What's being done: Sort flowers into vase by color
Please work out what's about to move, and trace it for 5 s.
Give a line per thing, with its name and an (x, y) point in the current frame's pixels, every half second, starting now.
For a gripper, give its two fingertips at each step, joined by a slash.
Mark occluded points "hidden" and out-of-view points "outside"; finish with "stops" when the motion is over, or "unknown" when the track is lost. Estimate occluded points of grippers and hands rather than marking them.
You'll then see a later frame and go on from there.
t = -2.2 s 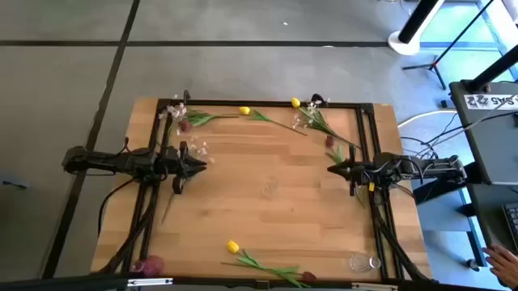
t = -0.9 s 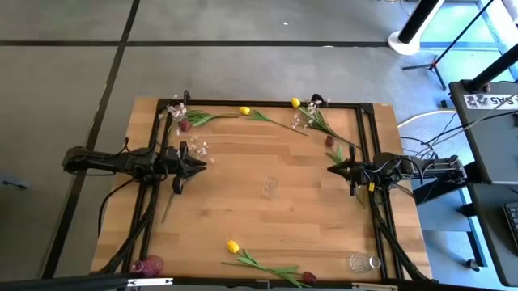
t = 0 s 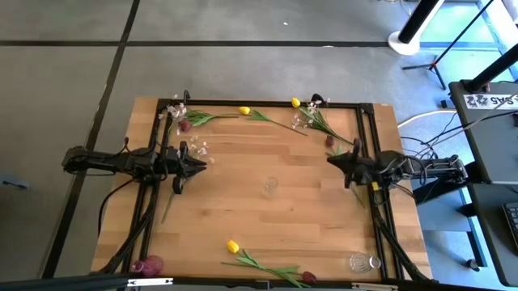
dark red tulip: (343, 168) (343, 168) (343, 168) (343, 168) (343, 168) (343, 168) (335, 158) (322, 141) (307, 134) (292, 130) (280, 126)
robot's left gripper: (207, 165)/(206, 168) (207, 165)/(206, 168) (207, 165)/(206, 168) (207, 165)/(206, 168) (202, 156)/(201, 159) (187, 134)/(185, 136) (191, 135)/(190, 137) (222, 135)/(223, 137) (237, 121)/(239, 126) (251, 123)/(253, 130) (269, 127)/(271, 134)
robot's right gripper: (327, 161)/(327, 160) (342, 137)/(342, 136) (328, 132)/(329, 131) (299, 141)/(306, 134) (331, 150)/(338, 142) (329, 152)/(335, 147) (332, 151)/(333, 150) (307, 124)/(307, 124) (277, 112)/(277, 112) (275, 121)/(276, 120) (275, 122)/(275, 121)

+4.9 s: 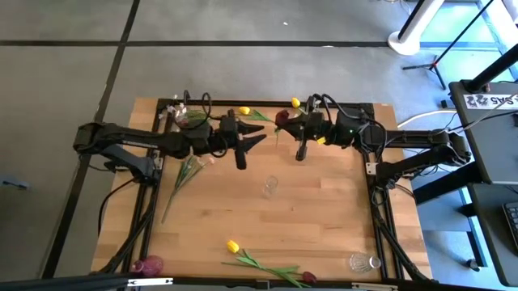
dark red tulip: (280, 126) (280, 125) (277, 122) (271, 119) (264, 137) (255, 160) (259, 159) (270, 159) (271, 161) (270, 164) (270, 165)
robot's left gripper: (265, 128)/(267, 135) (282, 120)/(285, 128) (281, 118)/(283, 121) (276, 117)/(276, 117) (261, 143)/(261, 144) (256, 163)/(256, 163) (266, 153)/(266, 153) (274, 151)/(274, 151) (281, 162)/(282, 165) (266, 166)/(267, 174) (229, 151)/(231, 158)
robot's right gripper: (275, 122)/(275, 122) (275, 119)/(275, 119) (275, 119)/(275, 119) (280, 125)/(282, 112) (306, 130)/(307, 109) (306, 143)/(304, 125) (305, 156)/(304, 138) (306, 160)/(307, 142) (305, 159)/(307, 141) (307, 154)/(309, 136) (309, 154)/(311, 136)

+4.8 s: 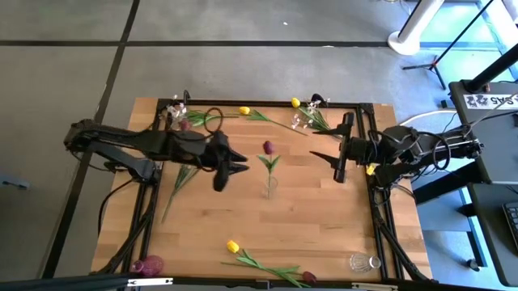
dark red tulip: (205, 120) (205, 120) (205, 120) (205, 120) (206, 122) (224, 136) (232, 145) (235, 145) (235, 145) (235, 144) (226, 124)
white blossom sprig: (198, 115) (198, 115) (198, 115) (198, 115) (200, 116) (222, 127) (232, 129) (240, 135) stops
robot's left gripper: (246, 160)/(247, 167) (208, 125)/(215, 127) (197, 118)/(202, 114) (194, 117)/(195, 111) (195, 122)/(196, 119) (219, 120)/(219, 120) (229, 127)/(233, 126) (229, 149)/(234, 148) (231, 145)/(239, 142) (234, 139)/(235, 138) (227, 123)/(228, 123)
robot's right gripper: (309, 151)/(312, 134) (309, 154)/(311, 137) (326, 136)/(330, 118) (324, 122)/(330, 107) (311, 115)/(317, 101) (307, 110)/(313, 97) (308, 111)/(314, 98) (309, 116)/(315, 103) (310, 115)/(315, 102) (310, 117)/(316, 104) (307, 124)/(311, 111)

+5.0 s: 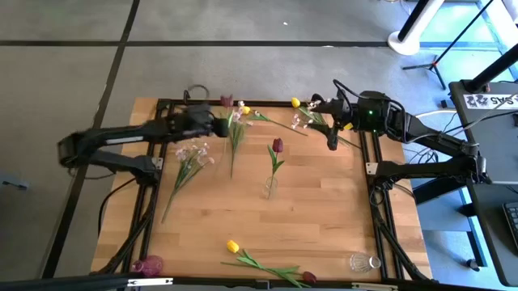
dark red tulip: (226, 124) (216, 97) (233, 114) (250, 132) (265, 148) (270, 160) (272, 165) stops
robot's left gripper: (227, 123)/(228, 123) (219, 101)/(219, 101) (212, 128)/(212, 128) (252, 150)/(252, 151) (266, 150)/(266, 150) (273, 161)/(274, 164) (259, 156)/(260, 165) (237, 193)/(237, 201) (232, 216)/(232, 224) (227, 214)/(228, 222) (226, 215)/(228, 221)
robot's right gripper: (307, 124)/(311, 111) (304, 107)/(308, 92) (304, 127)/(304, 110) (306, 146)/(306, 128) (308, 155)/(308, 137) (308, 158)/(307, 140) (316, 154)/(316, 135) (316, 146)/(319, 128) (302, 193)/(299, 177) (308, 263)/(302, 248) (312, 276)/(307, 261)

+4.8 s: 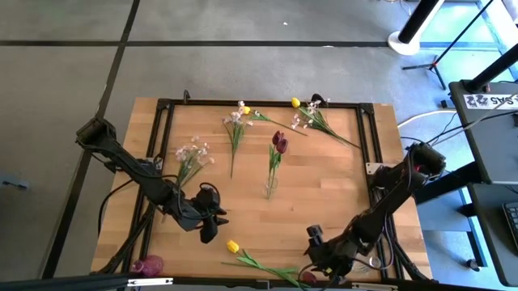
dark red tulip: (275, 271) (275, 271) (275, 271) (277, 268) (280, 264) (302, 223) (303, 207) (297, 200) (283, 205) (270, 196) (253, 186)
yellow tulip: (258, 264) (258, 264) (258, 264) (259, 262) (261, 259) (277, 226) stops
robot's left gripper: (226, 214)/(228, 222) (226, 214)/(229, 220) (226, 213)/(229, 219) (226, 213)/(229, 219) (227, 216)/(229, 222) (248, 187)/(250, 197) (274, 197)/(275, 210) (285, 201)/(289, 211) (286, 199)/(289, 206) (282, 199)/(282, 199) (264, 185)/(264, 185)
robot's right gripper: (311, 271)/(305, 257) (312, 279)/(307, 264) (309, 284)/(308, 269) (301, 278)/(301, 266) (308, 266)/(307, 263) (332, 218)/(332, 215) (329, 192)/(327, 189) (317, 188)/(316, 186) (301, 192)/(299, 190) (292, 198)/(287, 190) (296, 188)/(295, 164)

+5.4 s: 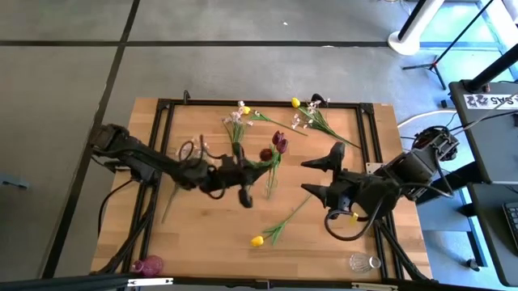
dark red tulip: (259, 166) (264, 150) (277, 160) (282, 169) (286, 173) stops
robot's left gripper: (272, 166)/(272, 166) (277, 148)/(277, 148) (289, 158)/(289, 158) (293, 165)/(294, 170) (276, 165)/(278, 174) (252, 172)/(252, 182) (242, 180)/(241, 189) (236, 193)/(235, 202) (231, 200)/(230, 207) (230, 197)/(230, 205) (230, 195)/(230, 204)
robot's right gripper: (302, 184)/(302, 163) (304, 173)/(307, 153) (301, 177)/(304, 156) (300, 179)/(303, 157) (303, 177)/(305, 157) (307, 169)/(310, 149) (302, 188)/(299, 166) (305, 249)/(294, 231) (295, 273)/(284, 258) (277, 245)/(268, 231) (273, 236)/(268, 227)

